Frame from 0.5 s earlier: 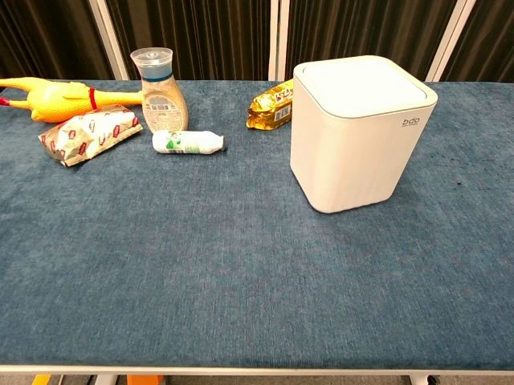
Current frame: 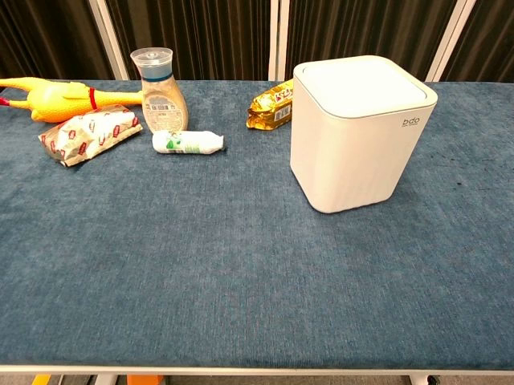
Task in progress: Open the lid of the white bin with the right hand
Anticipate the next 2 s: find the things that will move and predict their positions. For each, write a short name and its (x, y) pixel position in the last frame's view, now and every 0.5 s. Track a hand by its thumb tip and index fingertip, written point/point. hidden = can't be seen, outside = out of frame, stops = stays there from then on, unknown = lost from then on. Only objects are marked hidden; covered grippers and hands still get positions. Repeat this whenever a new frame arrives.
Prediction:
white bin lid: (364, 85) (364, 85) (362, 85) (364, 75) (370, 59)
five-fingered robot hand: outside outside (436, 135)/(394, 80) (418, 131)/(377, 72) (430, 110)/(385, 39)

